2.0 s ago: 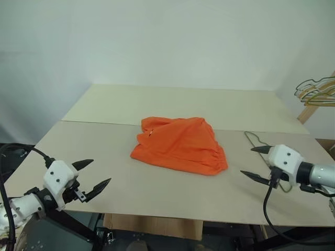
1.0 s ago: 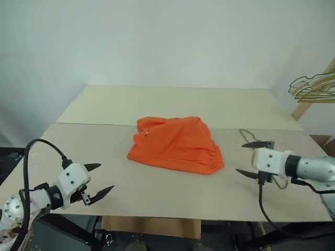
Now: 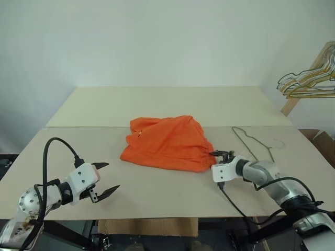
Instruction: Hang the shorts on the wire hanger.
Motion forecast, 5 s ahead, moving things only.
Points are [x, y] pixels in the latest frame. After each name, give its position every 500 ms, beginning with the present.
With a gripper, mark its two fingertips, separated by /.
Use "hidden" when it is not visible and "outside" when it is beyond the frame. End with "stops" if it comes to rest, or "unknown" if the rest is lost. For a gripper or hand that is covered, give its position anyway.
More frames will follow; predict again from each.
orange shorts: [169, 144] [169, 144] [169, 144] [169, 145] [170, 146] [167, 148] [167, 131] [164, 98] [157, 136] [154, 158] [153, 163]
green wire hanger: [259, 149] [259, 149] [259, 149] [259, 149] [258, 148] [254, 146] [259, 147] [257, 143] [250, 143] stops
left gripper: [109, 164]/[120, 185] [119, 146]/[120, 168] [131, 141]/[129, 158] [136, 143]/[135, 154] [136, 152]/[135, 155] [125, 159]/[124, 161] [136, 122]/[136, 125] [116, 91]/[116, 94] [111, 163]/[111, 166] [109, 195]/[109, 200] [104, 167]/[104, 186]
right gripper: [209, 153]/[210, 167] [208, 161]/[208, 166] [208, 164]/[208, 166] [208, 165]/[208, 167] [209, 166]/[209, 168] [213, 159]/[213, 162] [204, 114]/[204, 116] [214, 105]/[214, 107] [207, 152]/[207, 155] [212, 168]/[213, 174] [230, 149]/[228, 162]

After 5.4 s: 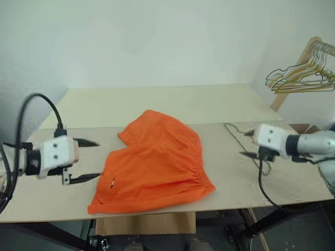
orange shorts: [152, 167] [148, 167] [145, 168] [144, 168] [149, 167] [148, 167] [148, 167] [148, 167] [144, 168] stops
green wire hanger: [250, 143] [246, 142] [241, 140] [235, 132] [173, 90] [157, 91] [156, 93] [144, 85] [142, 78] [150, 82] [162, 79]
left gripper: [100, 145]/[101, 174] [136, 149]/[141, 178] [145, 152]/[148, 181] [142, 136]/[153, 160] [146, 111]/[158, 113] [153, 97]/[156, 97] [152, 95]/[154, 95] [141, 85]/[143, 86] [133, 80]/[134, 82] [139, 81]/[140, 83] [142, 104]/[143, 112]
right gripper: [244, 134]/[239, 152] [249, 140]/[236, 149] [243, 149]/[238, 152] [238, 144]/[236, 146] [185, 124]/[184, 125] [173, 127]/[172, 129] [172, 127]/[171, 129] [185, 123]/[172, 143] [193, 135]/[192, 149] [175, 139]/[173, 151] [178, 137]/[177, 143]

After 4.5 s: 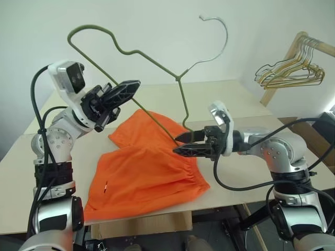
orange shorts: [146, 167] [145, 167] [148, 167] [141, 171] [131, 175] [134, 172] stops
green wire hanger: [150, 82] [162, 79] [195, 93] [232, 163] [237, 176] [227, 183] [226, 186] [229, 188] [226, 183] [216, 176] [204, 169]
left gripper: [139, 81]/[140, 83] [142, 104]/[143, 112] [142, 152]/[147, 170] [154, 156]/[150, 180] [144, 164]/[136, 188] [140, 170]/[132, 194] [139, 172]/[131, 197] [140, 173]/[131, 198] stops
right gripper: [175, 139]/[173, 151] [178, 137]/[177, 143] [198, 142]/[198, 144] [241, 197]/[241, 199] [253, 216]/[253, 218] [247, 223]/[247, 225] [247, 226]/[247, 228] [251, 227]/[251, 229] [249, 223]/[249, 224] [236, 211]/[236, 212] [224, 201]/[224, 202]

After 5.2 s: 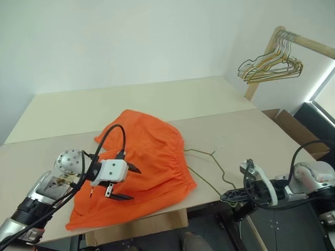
orange shorts: [135, 170] [136, 170] [137, 169] [142, 166] [145, 163] [141, 167] [139, 169] [136, 170] [134, 171] stops
green wire hanger: [200, 166] [193, 158] [187, 149] [187, 140] [189, 134] [179, 139] [174, 142] [171, 141] [169, 140] stops
left gripper: [141, 173]/[134, 198] [142, 174]/[136, 199] [142, 174]/[136, 199] [143, 171]/[138, 197] [147, 157]/[142, 182] [155, 115]/[148, 137] [155, 115]/[146, 134] [156, 119]/[148, 135] [155, 122]/[150, 131] [154, 124]/[152, 132] [157, 124]/[154, 134]
right gripper: [220, 197]/[220, 199] [210, 186]/[210, 188] [203, 177]/[203, 179] [201, 169]/[201, 171] [204, 165]/[204, 167] [201, 166]/[201, 168] [200, 167]/[199, 169] [197, 166]/[197, 167] [196, 164]/[196, 166] stops

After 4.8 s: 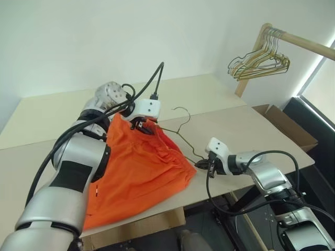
orange shorts: [133, 171] [132, 171] [131, 172] [129, 171] [127, 168] [128, 165] [130, 162] [138, 157] [144, 154] [151, 151] [159, 140]
green wire hanger: [169, 140] [168, 138] [167, 137] [160, 132] [155, 121] [152, 115] [150, 112] [147, 110] [142, 114] [137, 117] [140, 108]
left gripper: [158, 123]/[154, 134] [156, 127]/[153, 134] [154, 131]/[153, 134] [147, 128]/[145, 129] [140, 118]/[139, 120] [136, 113]/[135, 115] [135, 111]/[134, 112] [130, 110]/[129, 111] [123, 111]/[122, 112] [115, 112]/[114, 113] [120, 107]/[120, 109]
right gripper: [195, 164]/[194, 165] [196, 160]/[194, 165] [198, 156]/[195, 164] [199, 154]/[196, 161] [184, 161]/[182, 164] [177, 164]/[176, 166] [179, 161]/[178, 162] [188, 150]/[187, 151] [193, 141]/[193, 143] [198, 132]/[198, 134] [199, 113]/[199, 116]

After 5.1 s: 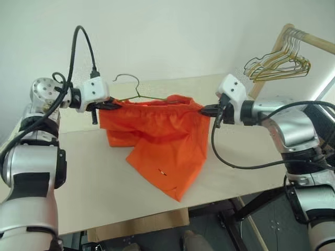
orange shorts: [161, 138] [169, 133] [173, 129] [176, 133] [178, 138] [179, 139] [179, 137] [180, 134] [188, 127] [236, 137] [258, 131]
green wire hanger: [141, 106] [149, 111] [151, 106] [154, 114] [159, 116] [164, 115] [170, 109] [179, 99] [199, 86] [269, 92] [299, 89]
left gripper: [122, 106]/[121, 108] [131, 112]/[130, 114] [132, 110]/[131, 112] [136, 116]/[136, 118] [141, 115]/[141, 119] [139, 104]/[141, 115] [132, 87]/[136, 105] [121, 65]/[130, 89] [111, 48]/[126, 70] [137, 69]/[143, 93] [141, 67]/[146, 93]
right gripper: [199, 109]/[199, 111] [191, 93]/[190, 96] [192, 100]/[191, 102] [193, 100]/[192, 107] [194, 106]/[191, 120] [195, 110]/[193, 123] [197, 113]/[195, 120] [200, 113]/[199, 116] [214, 105]/[214, 107] [270, 110]/[270, 112] [293, 109]/[293, 111]

